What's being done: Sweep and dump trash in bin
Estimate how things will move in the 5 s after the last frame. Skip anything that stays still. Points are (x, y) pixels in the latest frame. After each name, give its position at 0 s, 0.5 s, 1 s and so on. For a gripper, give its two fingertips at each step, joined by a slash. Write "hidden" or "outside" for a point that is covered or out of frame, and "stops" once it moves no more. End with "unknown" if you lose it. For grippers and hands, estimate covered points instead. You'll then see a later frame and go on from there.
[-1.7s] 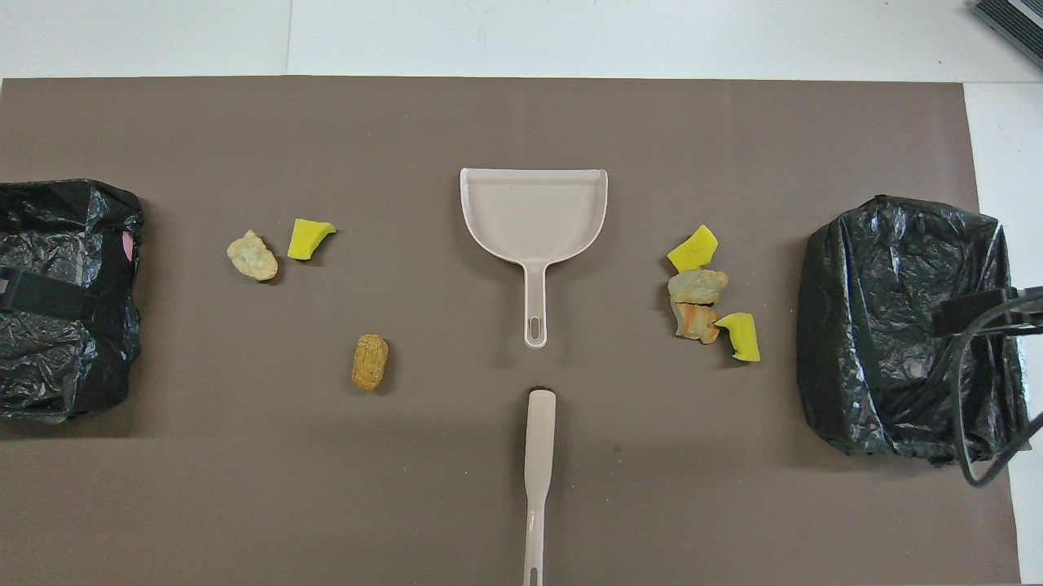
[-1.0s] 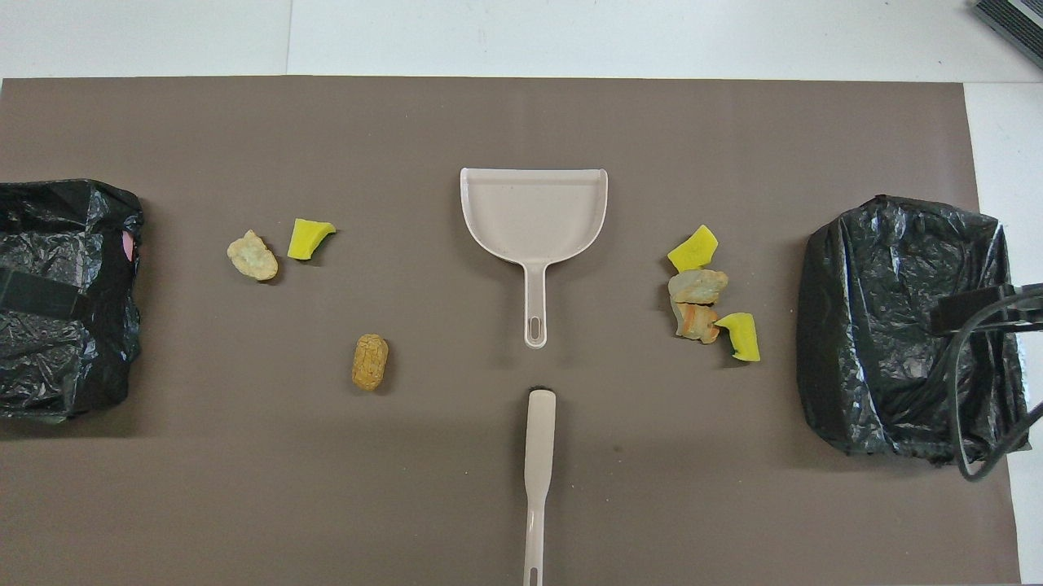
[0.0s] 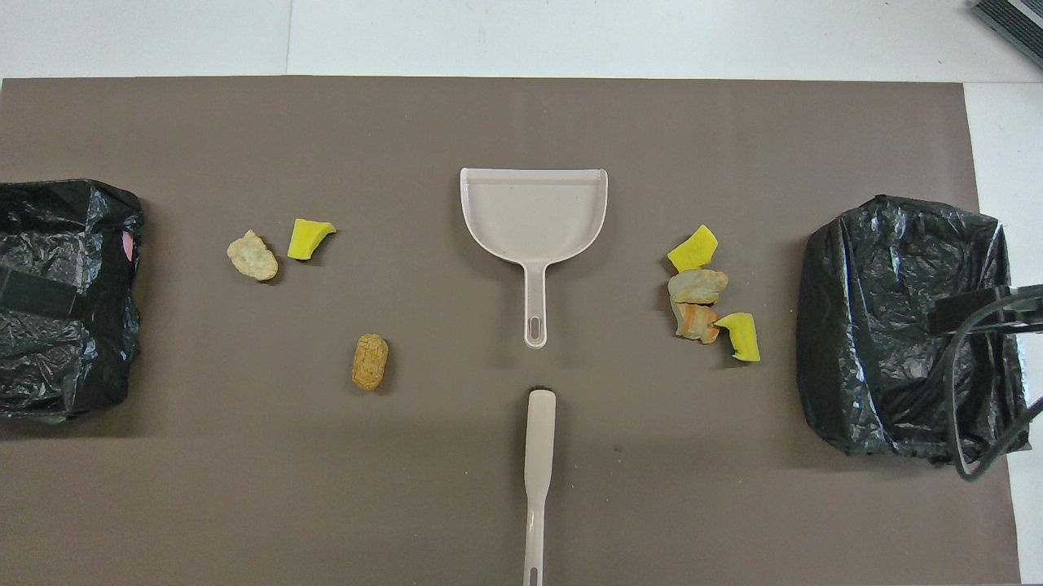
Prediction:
beige hand brush: (538, 485) (538, 485) (538, 485) (538, 485) (538, 485) (538, 485) (538, 485) (528, 485) (484, 475) (403, 440) (318, 373)
robot's left gripper: (75, 306)/outside (75, 307)/outside (200, 345)/(111, 317) (412, 418)/(337, 394) (522, 473)/(456, 455) (552, 507)/(491, 491) (560, 521)/(500, 508) (536, 511)/(519, 508) (493, 503)/(477, 499) (415, 471)/(397, 467) (317, 400)/(298, 396)
robot's right gripper: (1034, 320)/(937, 323) (1034, 320)/(937, 323) (1034, 321)/(936, 323) (1031, 322)/(934, 324) (961, 295)/(870, 297) (866, 263)/(784, 265) (698, 249)/(630, 248) (597, 282)/(534, 279) (569, 295)/(510, 292) (552, 297)/(520, 295) (555, 302)/(535, 303)

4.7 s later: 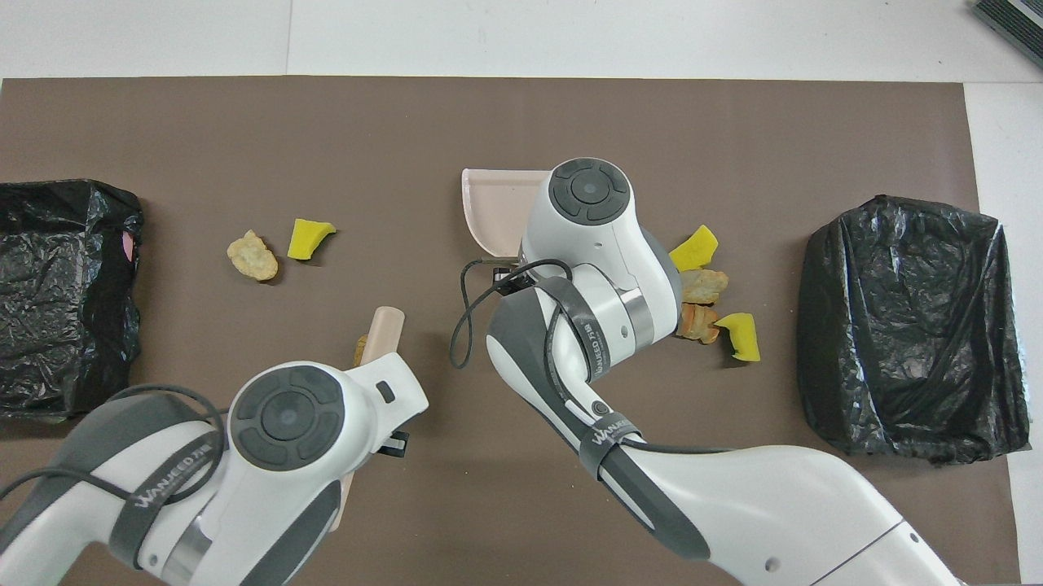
beige dustpan: (535, 230) (535, 214) (529, 236) (522, 294) (515, 321) (515, 329) stops
beige hand brush: (360, 417) (280, 334) (227, 280) (204, 265) (252, 272) (314, 306) (398, 347) (419, 385) (410, 423) (382, 435) (321, 396)
pale bread piece with striped side: (251, 256) hidden (251, 256) (251, 256) (295, 268) (355, 301) hidden hidden (505, 376) stops
yellow sponge wedge: (310, 238) (310, 238) (310, 238) (310, 238) (319, 239) (367, 262) (442, 301) (459, 334) (448, 363) (417, 371) (348, 335)
robot's left gripper: (368, 438)/(349, 434) (282, 358)/(263, 355) (210, 282)/(191, 281) (198, 282)/(181, 281) (258, 291)/(241, 288) (315, 325)/(300, 320) (411, 372)/(396, 366) (457, 399)/(442, 393) (429, 441)/(412, 436) (394, 456)/(376, 454) (328, 412)/(311, 415)
robot's right gripper: (546, 299)/(526, 299) (571, 289)/(551, 294) (619, 295)/(604, 311) (622, 319)/(613, 339) (606, 338)/(599, 357) (608, 348)/(602, 368) (607, 353)/(600, 372) stops

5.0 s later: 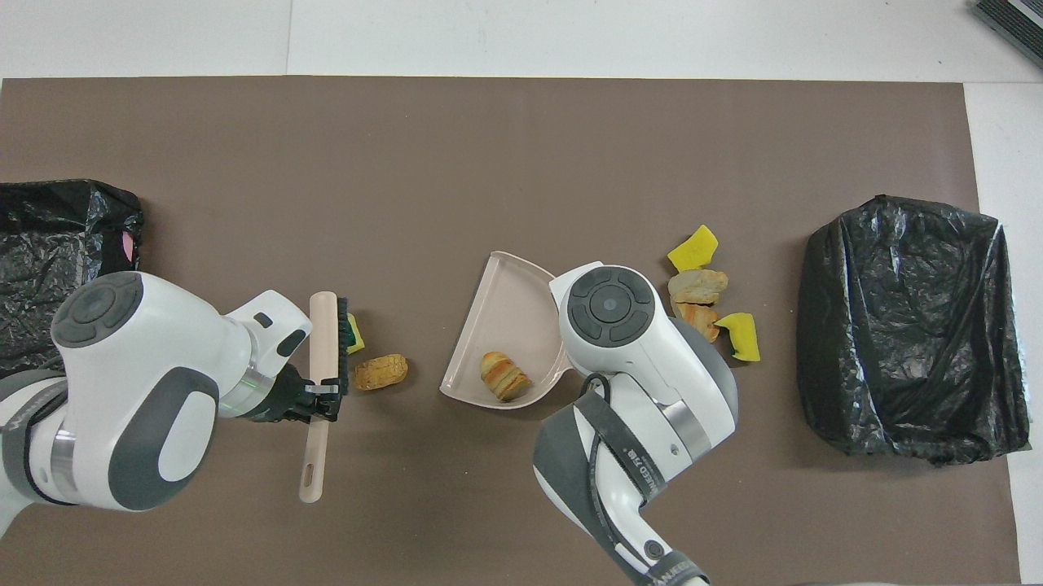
beige dustpan: (518, 335) (518, 335) (518, 335) (518, 335) (518, 335) (518, 335) (518, 335) (530, 328) (559, 308) (673, 265) (827, 246)
beige hand brush: (321, 394) (321, 413) (397, 412) (486, 417) (510, 392) (508, 369) (507, 363) (488, 394) (438, 444) (467, 500) (481, 526)
pale bread piece with striped side: (505, 376) (505, 376) (505, 376) (510, 376) (510, 373) (507, 371) (507, 371) (516, 365) (540, 350) (649, 312) (795, 295)
yellow sponge wedge: (349, 334) (337, 348) hidden (476, 343) hidden hidden hidden (488, 319) (514, 298) (625, 255) (773, 234)
golden brown nugget: (380, 373) (380, 373) (431, 361) (522, 323) (536, 322) (538, 322) (538, 322) (548, 314) (572, 295) (689, 254) (838, 238)
robot's left gripper: (333, 412)/(316, 414) (334, 429)/(317, 433) (409, 429)/(393, 431) (499, 435)/(482, 435) (527, 407)/(511, 408) (524, 390)/(509, 394) (524, 374)/(508, 378) (508, 408)/(491, 411) (442, 451)/(423, 450) (479, 536)/(460, 536) (498, 568)/(481, 569)
robot's right gripper: (607, 357)/(599, 377) (607, 357)/(600, 377) (607, 357)/(600, 376) (608, 357)/(601, 376) (608, 357)/(601, 376) (608, 357)/(601, 376) (608, 357)/(601, 376) (608, 357)/(601, 376) (635, 334)/(628, 353) (772, 290)/(766, 311) (935, 274)/(928, 295)

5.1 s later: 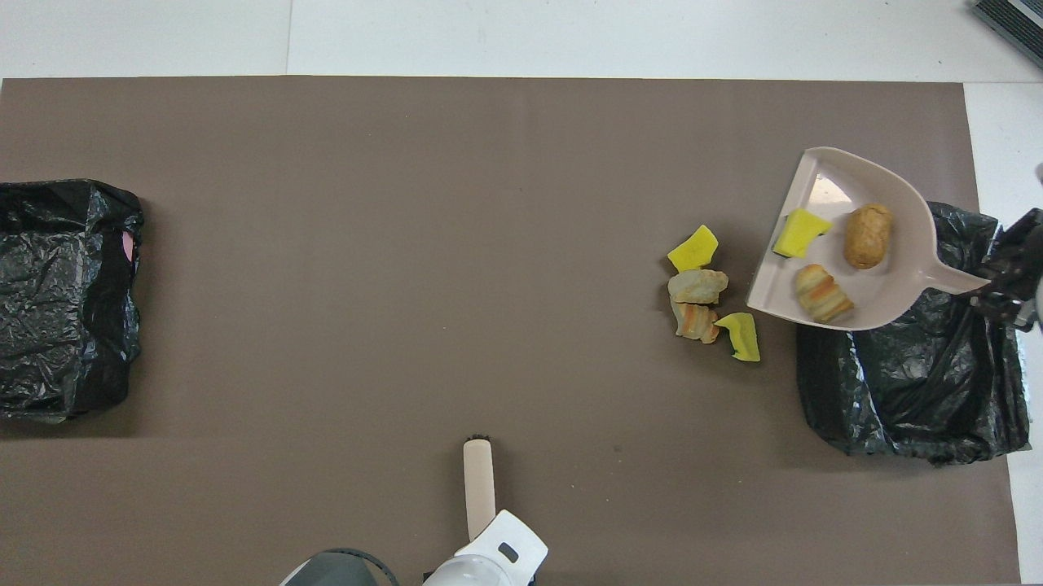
beige dustpan: (857, 244) (986, 284) (1013, 303) (1012, 303) (1015, 288) (962, 262) (819, 242) (658, 228) (540, 226) (485, 233) (479, 239)
pale bread piece with striped side: (823, 293) (957, 331) (986, 353) (939, 360) (891, 365) (898, 366) hidden (906, 368) stops
yellow sponge wedge: (802, 231) (933, 279) (944, 299) (916, 288) (929, 282) (935, 280) hidden (944, 280) stops
golden brown nugget: (867, 236) (999, 270) (972, 273) (891, 259) (888, 260) (888, 260) hidden (888, 260) stops
robot's left gripper: (497, 569)/(479, 570) (498, 570)/(480, 571) (497, 568)/(480, 569) (506, 547)/(469, 547) (465, 433)/(392, 430) (347, 357)/(260, 353) (219, 346)/(120, 342) (198, 320)/(100, 314) (166, 319)/(67, 308) (145, 314)/(46, 303) (147, 310)/(48, 298)
robot's right gripper: (976, 276)/(969, 297) outside outside outside outside outside (915, 310)/(889, 324) (699, 314)/(675, 319) (538, 304)/(516, 302) (485, 306)/(465, 305) (489, 309)/(453, 307)

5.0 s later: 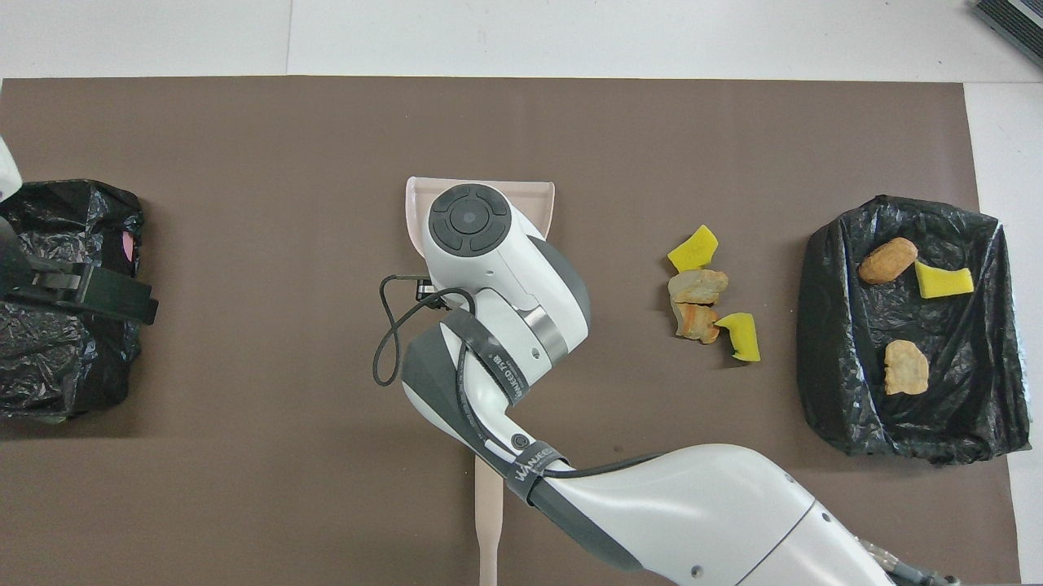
beige dustpan: (479, 239) (479, 239) (479, 239) (479, 239) (479, 239) (479, 239) (479, 238) (471, 231) (464, 237) (477, 268) (495, 298)
beige hand brush: (489, 519) (489, 519) (489, 519) (489, 519) (489, 519) (489, 519) (494, 515) (564, 494) (683, 440) (771, 382) (783, 373)
robot's left gripper: (146, 310)/(46, 299) (142, 292)/(43, 281) (259, 252)/(174, 235) (401, 257)/(330, 242) (499, 285)/(437, 275) (501, 297)/(443, 288) (487, 294)/(451, 288) (463, 288)/(443, 283) (414, 292)/(400, 278) (413, 288)/(410, 268) (429, 311)/(428, 291)
robot's right gripper: (487, 309)/(456, 308) (510, 348)/(442, 347) (523, 504)/(450, 504) (528, 578)/(460, 576) outside outside outside (565, 573)/(546, 571) (701, 502)/(681, 502) (824, 431)/(804, 435) (821, 424)/(803, 429)

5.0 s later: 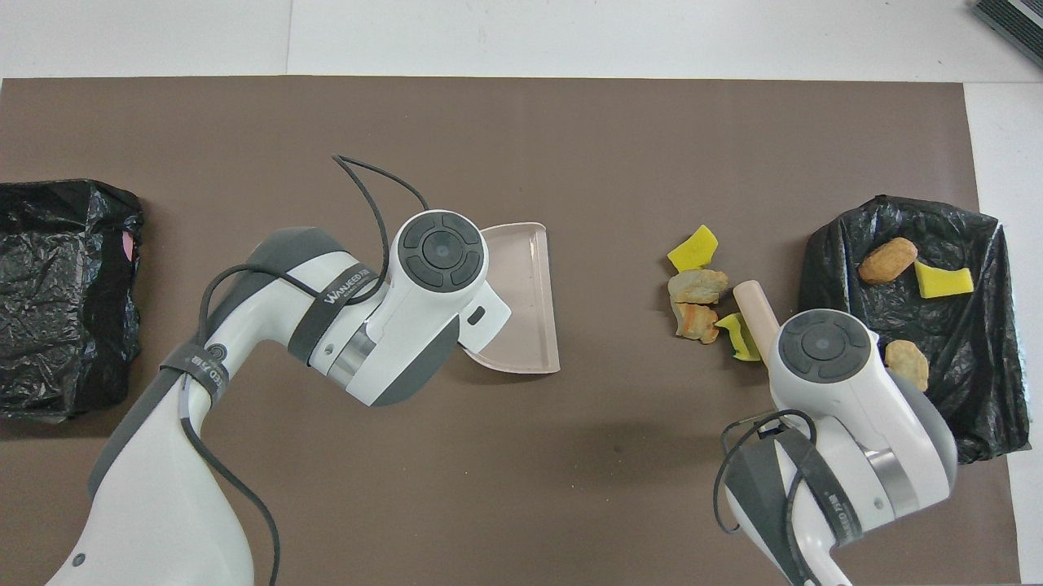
beige hand brush: (784, 373) (682, 384) (604, 402) (629, 386) (675, 362) (759, 310) (701, 324) (669, 325) (676, 312) (711, 324) (737, 347)
yellow sponge chunk: (693, 249) (691, 256) (699, 270) (699, 270) (699, 270) (696, 270) (697, 270) (685, 281) (660, 291) stops
tan bread chunk: (697, 288) (639, 269) (631, 267) (631, 267) (631, 267) (631, 267) (631, 267) (622, 267) (614, 267) stops
orange striped bread piece: (696, 322) (628, 311) (547, 316) (532, 318) stops
L-shaped yellow and green sponge piece: (740, 335) (657, 348) (581, 361) (601, 350) (640, 332) (717, 280) (714, 272) (646, 294) (591, 310) (570, 321) (567, 322)
robot's right gripper: (818, 425)/(800, 430) (711, 435)/(695, 440) (619, 459)/(603, 461) (572, 473)/(556, 473) (701, 443)/(681, 445) (793, 371)/(775, 376) (724, 379)/(708, 383) (658, 401)/(643, 402) (681, 381)/(664, 381) (772, 380)/(753, 382) (746, 408)/(729, 411)

